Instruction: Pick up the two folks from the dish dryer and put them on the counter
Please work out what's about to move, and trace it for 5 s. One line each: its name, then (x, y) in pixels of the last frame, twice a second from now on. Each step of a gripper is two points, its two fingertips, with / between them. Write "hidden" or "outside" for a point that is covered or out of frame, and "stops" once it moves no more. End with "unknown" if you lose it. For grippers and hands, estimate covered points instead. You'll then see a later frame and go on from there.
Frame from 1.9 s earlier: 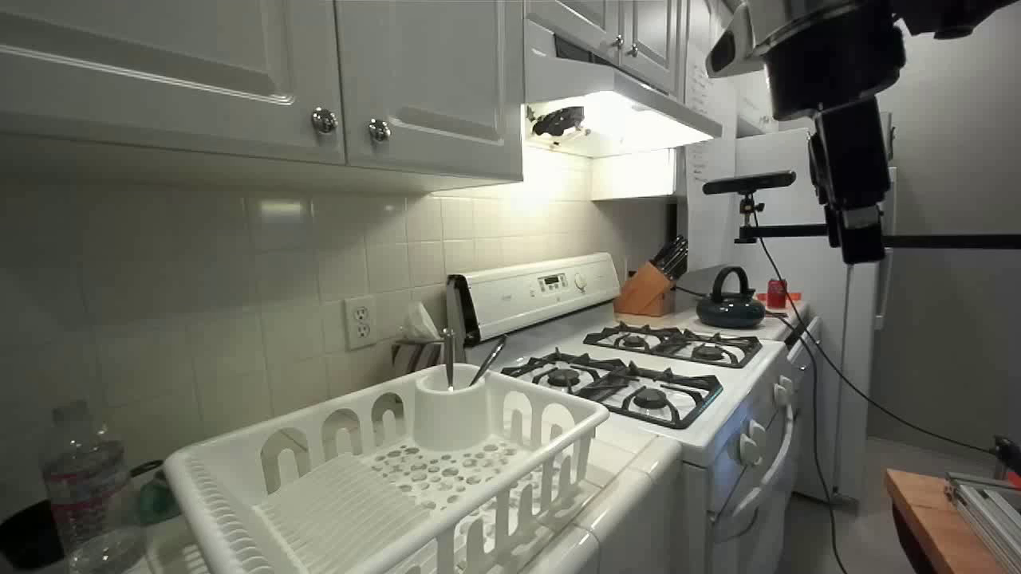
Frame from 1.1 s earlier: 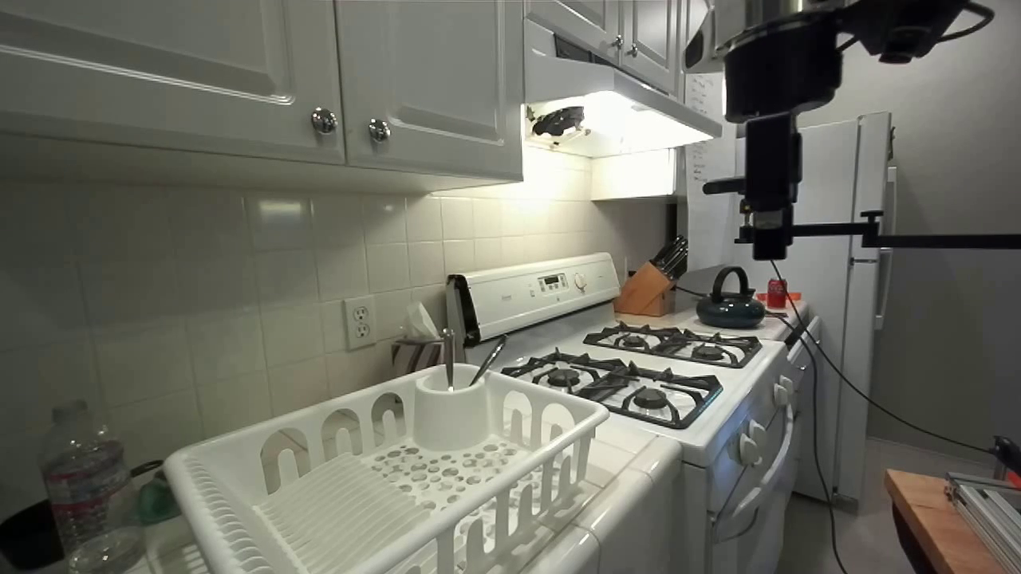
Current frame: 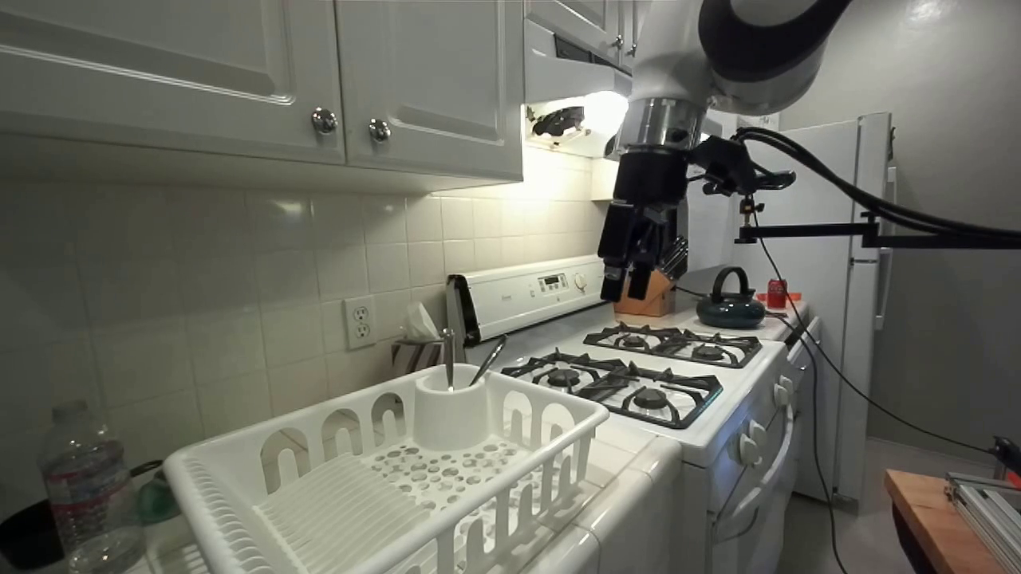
gripper: (635, 298)/(611, 301) (624, 300)/(602, 303) (620, 309)/(592, 313) (577, 327)/(546, 334) (545, 320)/(519, 330) (537, 320)/(519, 333) (533, 324)/(515, 337) (525, 341)/(509, 357) (512, 340)/(498, 356) (508, 345)/(493, 361) (500, 350)/(489, 362)

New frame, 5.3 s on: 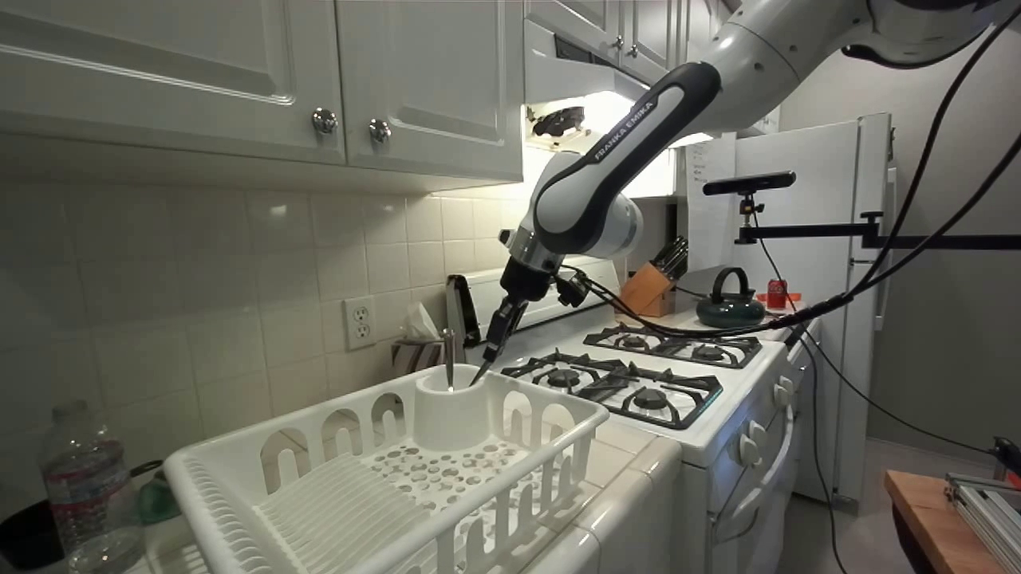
silver fork: (475, 379) (475, 377) (472, 375) (467, 372) (462, 359) (466, 347) (479, 336) (493, 333) (506, 330) (514, 335) (519, 346)
gripper: (496, 353)/(489, 360) (489, 356)/(488, 358) (488, 357)/(487, 359) (482, 351)/(480, 352) (479, 335)/(478, 336) (486, 321)/(485, 322) (500, 306)/(499, 306) (514, 304)/(514, 305) (525, 299)/(524, 300) (534, 305)/(533, 306) (534, 320)/(534, 321)

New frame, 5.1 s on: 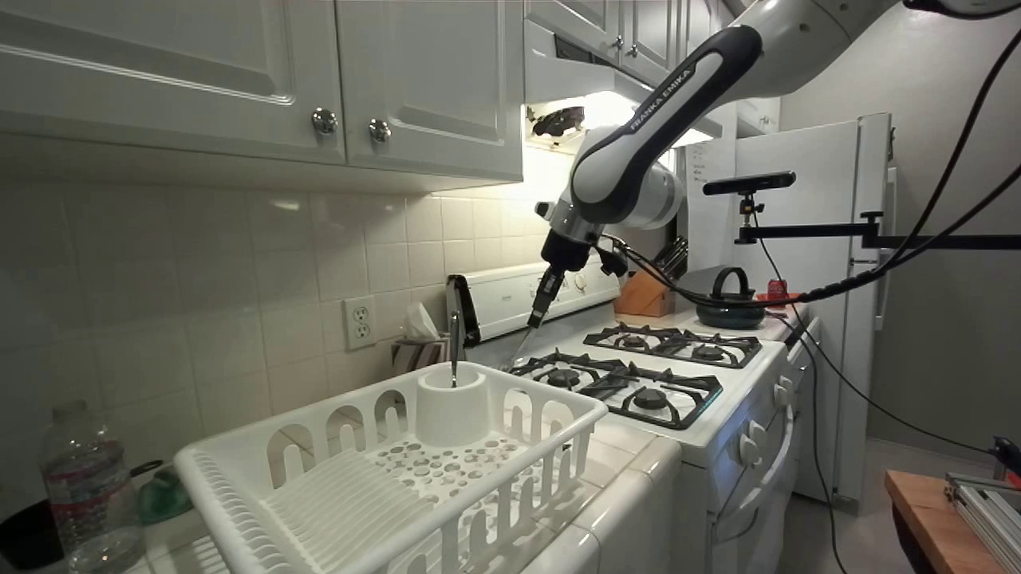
silver fork: (520, 349) (520, 360) (520, 369) (521, 378) (524, 386) (526, 395) (530, 405) (533, 415) stops
gripper: (534, 325)/(533, 326) (532, 339)/(531, 341) (528, 349)/(528, 350) (530, 360)/(529, 361) (535, 363)/(534, 365) (540, 377)/(539, 379) (548, 394)/(548, 396) (544, 388)/(543, 390) (529, 347)/(525, 356) (518, 324)/(509, 341) (499, 321)/(487, 338)

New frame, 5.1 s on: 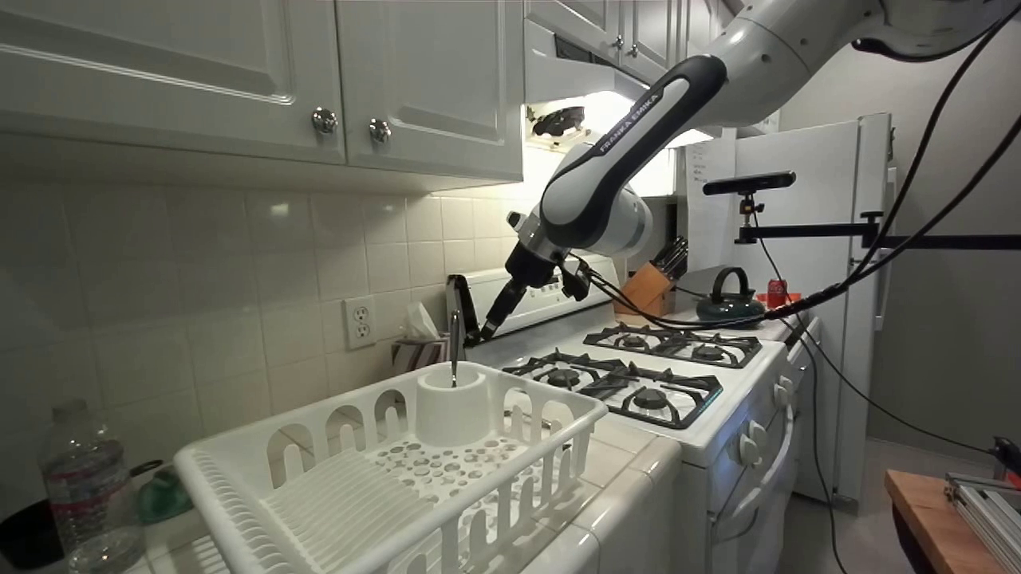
silver fork: (455, 365) (455, 365) (455, 365) (454, 366) (446, 375) (439, 384) stops
gripper: (498, 322)/(485, 339) (486, 326)/(471, 343) (475, 329)/(458, 345) (461, 332)/(443, 346) (446, 345)/(436, 353) (439, 349)/(439, 349) (439, 349)/(439, 349) (439, 346)/(430, 354) (445, 342)/(428, 356) (445, 348)/(430, 364) (436, 358)/(424, 376)

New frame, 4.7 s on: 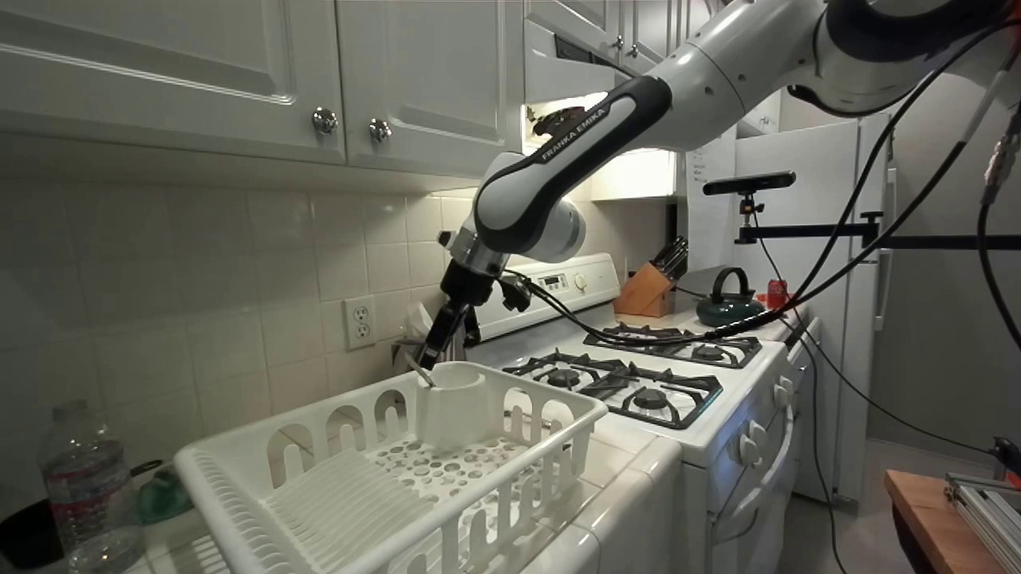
silver fork: (436, 389) (436, 389) (436, 389) (436, 389) (436, 388) (436, 387) (437, 386) (433, 380) (429, 352) (446, 331) (481, 325)
gripper: (441, 351)/(427, 368) (432, 364)/(421, 384) (422, 376)/(414, 391) (421, 373)/(414, 389) (415, 373)/(412, 379) (413, 367)/(411, 370) (413, 362)/(412, 364) (407, 346)/(406, 348) (407, 320)/(406, 322) (425, 295)/(423, 296) (458, 287)/(456, 288)

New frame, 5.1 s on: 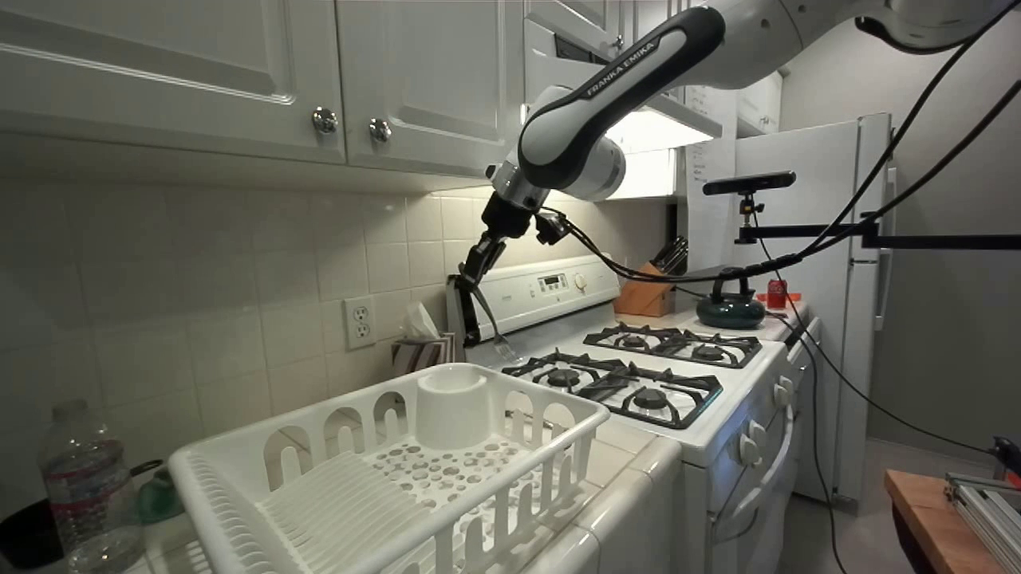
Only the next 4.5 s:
silver fork: (491, 324) (536, 339) (556, 356) (556, 372) (555, 380) (553, 388) (550, 398) (548, 405) (544, 413) (544, 413)
gripper: (470, 291)/(468, 292) (511, 308)/(510, 309) (533, 328)/(531, 329) (534, 352)/(532, 353) (534, 363)/(531, 365) (532, 370)/(529, 371) (531, 380)/(529, 381) (537, 399)/(534, 400) (530, 386)/(524, 389) (543, 344)/(523, 352)

